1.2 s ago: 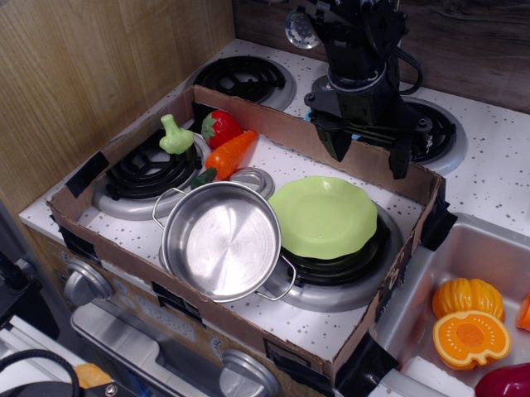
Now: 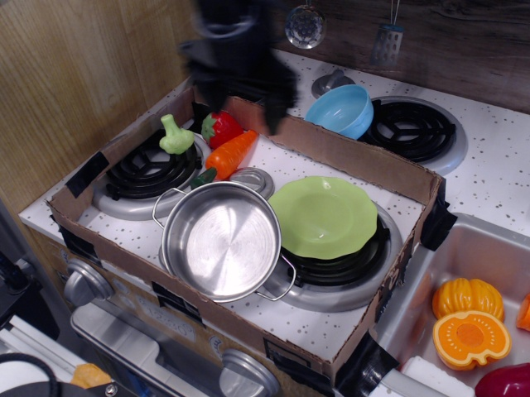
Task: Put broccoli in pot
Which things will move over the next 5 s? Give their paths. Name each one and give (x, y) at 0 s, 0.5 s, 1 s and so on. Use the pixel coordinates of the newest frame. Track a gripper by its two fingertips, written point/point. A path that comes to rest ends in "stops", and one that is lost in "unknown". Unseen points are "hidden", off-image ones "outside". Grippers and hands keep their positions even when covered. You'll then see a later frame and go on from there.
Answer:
green toy broccoli: (176, 137) (176, 137) (176, 137) (176, 137) (176, 138) (176, 138) (176, 125) (177, 98) (187, 111) (198, 156) (210, 194)
black robot gripper: (215, 111)/(273, 134) (173, 124)/(227, 140) (151, 126)/(200, 143) (147, 129)/(191, 144) (153, 136)/(191, 149) (159, 143)/(191, 154) (159, 131)/(190, 141) (159, 105)/(192, 115) (166, 120)/(208, 129) (175, 168)/(221, 176) (187, 208)/(233, 213)

